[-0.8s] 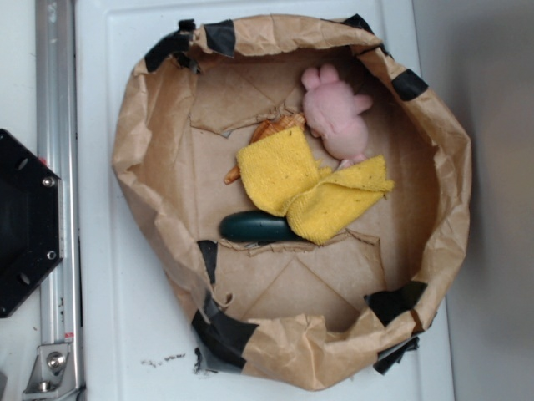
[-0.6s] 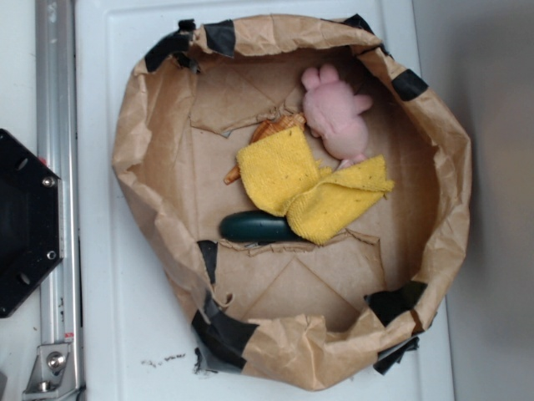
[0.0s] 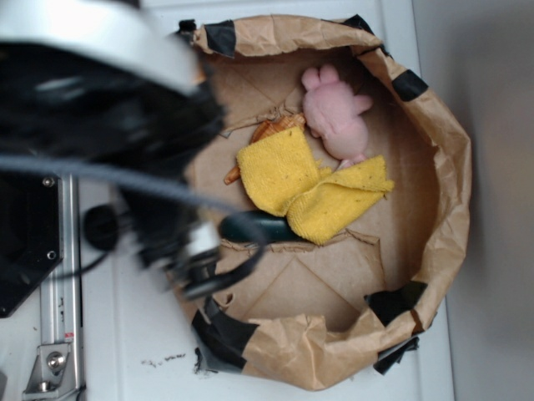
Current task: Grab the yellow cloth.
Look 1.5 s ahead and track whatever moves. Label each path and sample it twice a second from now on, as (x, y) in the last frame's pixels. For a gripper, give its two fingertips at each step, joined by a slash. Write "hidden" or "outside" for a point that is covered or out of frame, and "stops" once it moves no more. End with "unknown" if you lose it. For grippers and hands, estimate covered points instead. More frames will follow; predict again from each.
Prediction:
dark green cucumber: (267, 226) (266, 226) (259, 225) (253, 224)
orange conch shell: (267, 145) (264, 146) (250, 149) (236, 152)
black robot gripper: (199, 249)/(171, 175) (315, 216)/(295, 152) (306, 217)/(290, 163) (297, 219)/(286, 173)

